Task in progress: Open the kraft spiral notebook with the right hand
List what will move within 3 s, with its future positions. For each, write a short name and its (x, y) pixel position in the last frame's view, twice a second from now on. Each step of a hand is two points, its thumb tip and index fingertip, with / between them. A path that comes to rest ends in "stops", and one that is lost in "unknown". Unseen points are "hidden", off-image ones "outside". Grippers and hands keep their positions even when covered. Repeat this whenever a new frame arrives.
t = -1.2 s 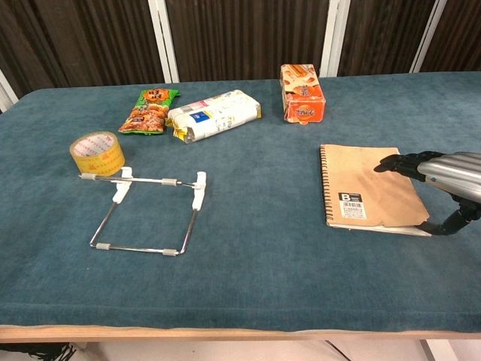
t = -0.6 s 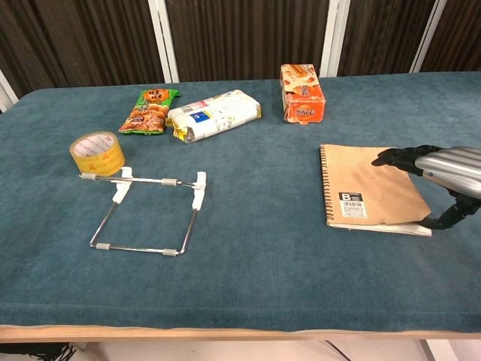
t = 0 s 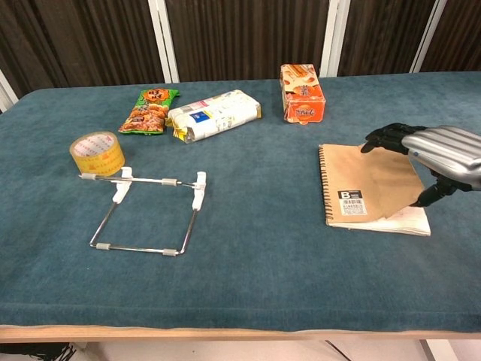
kraft spiral notebook: (371, 189) (357, 175) (354, 173) (337, 175) (316, 179) stops
right robot hand: (407, 205)/(362, 151) (374, 175)/(333, 121) (345, 159)/(305, 102) (308, 156)/(275, 100) (281, 154)/(256, 101) (312, 157)/(288, 93) (404, 160)/(383, 74)

